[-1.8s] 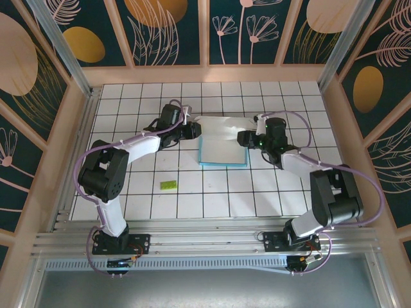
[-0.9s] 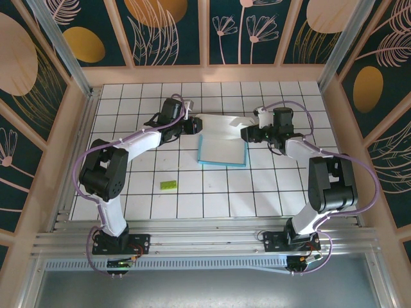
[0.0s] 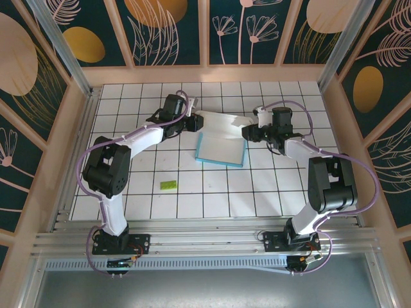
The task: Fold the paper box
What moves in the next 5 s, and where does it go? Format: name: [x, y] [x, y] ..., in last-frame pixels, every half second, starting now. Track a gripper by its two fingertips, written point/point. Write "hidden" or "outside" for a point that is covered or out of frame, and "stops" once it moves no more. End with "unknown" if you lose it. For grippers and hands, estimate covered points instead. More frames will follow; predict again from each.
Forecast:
blue and white paper box: [222, 138] [222, 138] [221, 140] [220, 143] [218, 150] [222, 129] [218, 131] [219, 119] [217, 114] stops
robot's left gripper: [198, 121]/[202, 121] [200, 122]/[203, 123] [200, 124]/[202, 124] [198, 128]/[202, 128] [197, 136]/[201, 137] [193, 142]/[199, 143] [180, 127]/[187, 128] [171, 117]/[179, 118] [169, 89]/[179, 92] [177, 91]/[189, 104] [183, 90]/[193, 104]
robot's right gripper: [242, 130]/[248, 128] [243, 129]/[247, 128] [243, 130]/[247, 130] [243, 132]/[246, 132] [243, 140]/[245, 140] [241, 143]/[244, 143] [247, 127]/[247, 127] [244, 113]/[245, 112] [251, 107]/[261, 98] [243, 109]/[253, 98] [236, 109]/[245, 100]

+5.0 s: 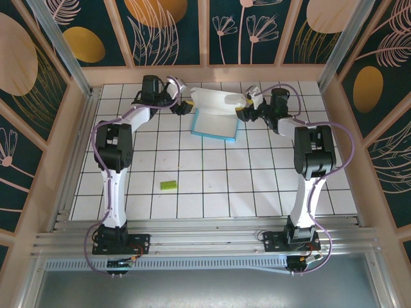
blue and white paper box: [217, 114] [217, 114] [217, 114] [218, 114] [218, 116] [219, 118] [220, 123] [221, 127] [222, 128] stops
robot's left gripper: [183, 90]/[193, 104] [189, 94]/[195, 101] [194, 99]/[197, 101] [196, 101]/[197, 101] [198, 104]/[199, 104] [197, 107]/[199, 107] [198, 112]/[200, 112] [198, 115]/[200, 115] [199, 115]/[202, 115] [199, 118]/[206, 118] [200, 119]/[206, 117]
robot's right gripper: [236, 109]/[245, 100] [241, 112]/[247, 107] [241, 109]/[244, 107] [240, 107]/[242, 107] [242, 110]/[242, 109] [242, 112]/[242, 112] [242, 116]/[243, 116] [242, 121]/[243, 121] [243, 123]/[243, 123] stops

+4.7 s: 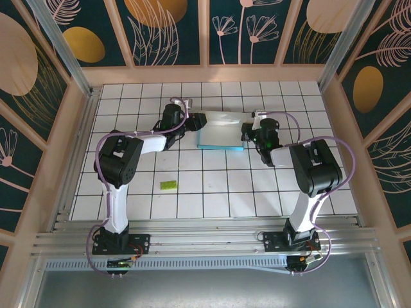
robot's left gripper: [199, 118]/[206, 118] [200, 119]/[207, 118] [202, 124]/[208, 123] [201, 133]/[207, 131] [193, 125]/[201, 124] [177, 107]/[184, 105] [191, 114]/[196, 111] [195, 114]/[199, 112] [196, 117]/[200, 115] [197, 119]/[201, 117] [197, 121]/[201, 119]
robot's right gripper: [244, 124]/[244, 124] [244, 124]/[244, 124] [242, 135]/[242, 135] [243, 138]/[246, 138] [253, 121]/[263, 124] [263, 115]/[268, 119] [257, 115]/[259, 118] [253, 116]/[255, 117] [252, 118]/[253, 120] [250, 120]/[251, 122] [249, 123]/[250, 125]

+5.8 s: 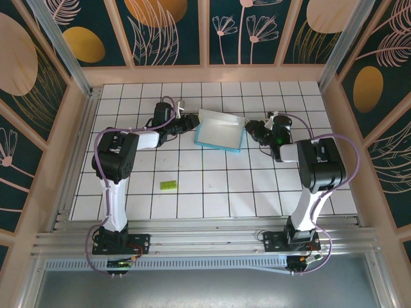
robot's left gripper: [196, 123]/[200, 121] [196, 124]/[200, 122] [196, 126]/[200, 124] [187, 117]/[194, 118] [192, 110]/[200, 114] [196, 110]/[201, 113] [199, 111]/[203, 112] [200, 113]/[204, 113] [200, 116]/[205, 117] stops
robot's right gripper: [245, 125]/[246, 127] [243, 128]/[245, 129] [245, 131]/[246, 133] [249, 126]/[255, 128] [248, 118]/[255, 119] [245, 119]/[249, 119] [243, 119]/[246, 119] [243, 119]/[247, 119] [243, 120]/[247, 120] stops

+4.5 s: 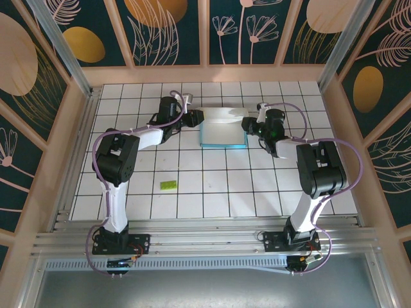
robot's right gripper: [243, 120]/[247, 120] [241, 122]/[246, 123] [246, 123]/[259, 123] [247, 122]/[253, 122] stops

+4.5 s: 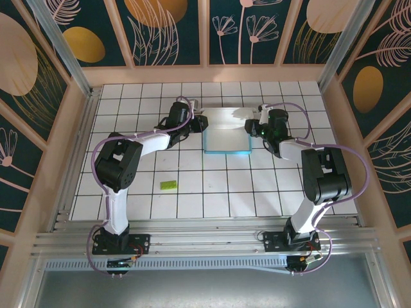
blue and white paper box: [227, 130] [226, 131] [226, 131] [225, 132] [225, 131] [225, 130] [225, 128] [225, 122] [224, 116] [229, 115] [229, 113]
robot's left gripper: [204, 121]/[207, 121] [201, 121]/[207, 121] [199, 121]/[203, 121] [195, 122]/[200, 122] [197, 122]/[200, 122] [194, 121]/[201, 121] [198, 118]/[201, 118] [200, 119]/[202, 119] [200, 119]/[203, 119] [205, 116]/[206, 116] [203, 111]/[204, 111]
robot's right gripper: [247, 122]/[252, 122] [247, 123]/[252, 123] [246, 123]/[251, 123] [246, 123]/[251, 123] [245, 123]/[252, 123] [247, 123]/[257, 123] [247, 121]/[252, 121] [245, 122]/[249, 121] [245, 110]/[257, 105] [239, 105]/[247, 94] [243, 101]/[250, 92]

